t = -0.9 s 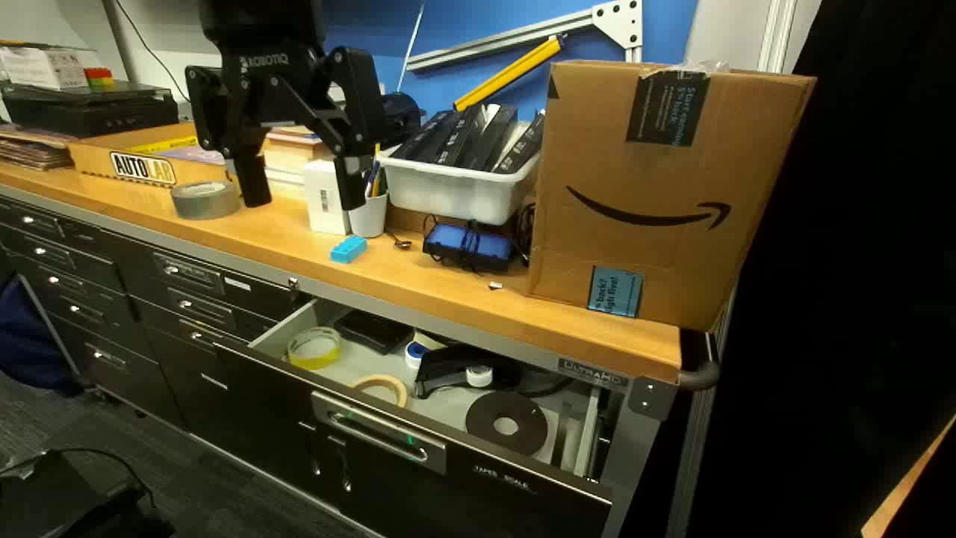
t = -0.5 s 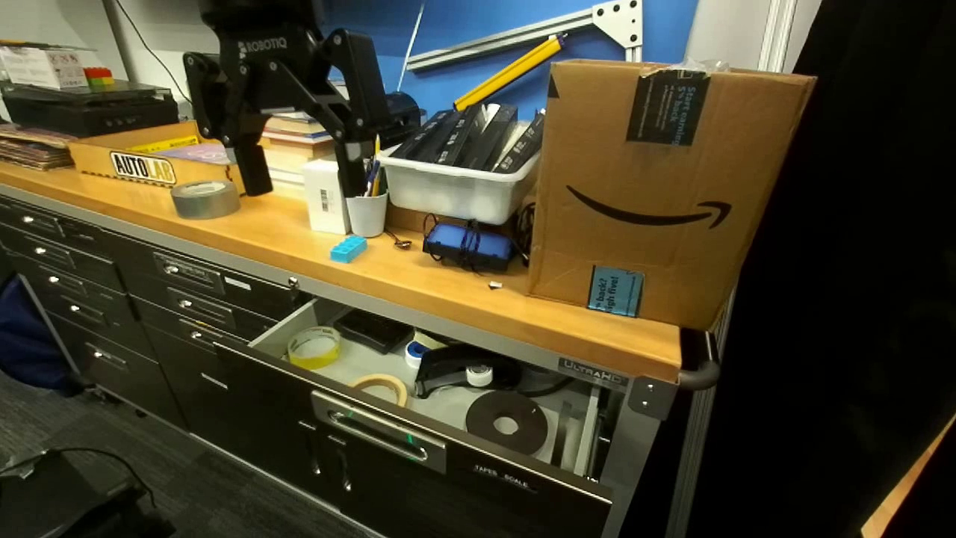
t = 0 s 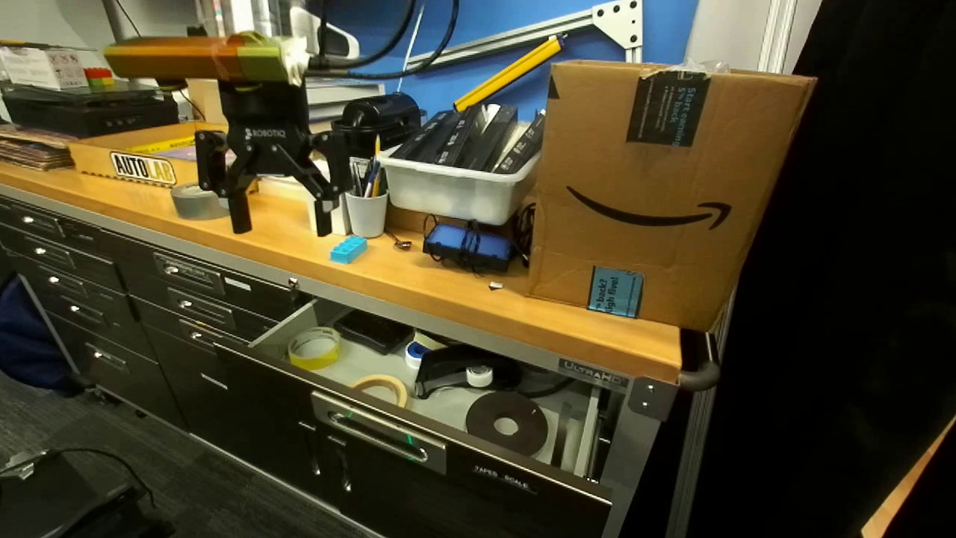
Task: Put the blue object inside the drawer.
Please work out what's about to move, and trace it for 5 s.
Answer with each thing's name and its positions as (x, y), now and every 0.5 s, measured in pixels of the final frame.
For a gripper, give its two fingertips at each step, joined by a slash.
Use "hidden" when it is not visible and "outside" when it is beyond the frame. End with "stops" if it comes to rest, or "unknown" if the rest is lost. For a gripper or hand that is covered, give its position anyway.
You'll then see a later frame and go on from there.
blue toy brick: (348, 250) (348, 250) (348, 250) (348, 252) (350, 266) (354, 306) (365, 355) (381, 395) hidden hidden hidden
black drawer with metal handle: (409, 407) (409, 407) (409, 407) (409, 407) (409, 407) (409, 407) (409, 407) (409, 407) (411, 404) (420, 390) (435, 367)
gripper: (325, 234)/(249, 233) (350, 244)/(293, 245) (366, 247)/(315, 246) (372, 257)/(329, 254) (369, 263)/(351, 262) (367, 316)/(344, 313) (376, 357)/(341, 349) (389, 390)/(318, 375) (379, 468)/(315, 440) (412, 444)/(362, 414) (445, 381)/(403, 360)

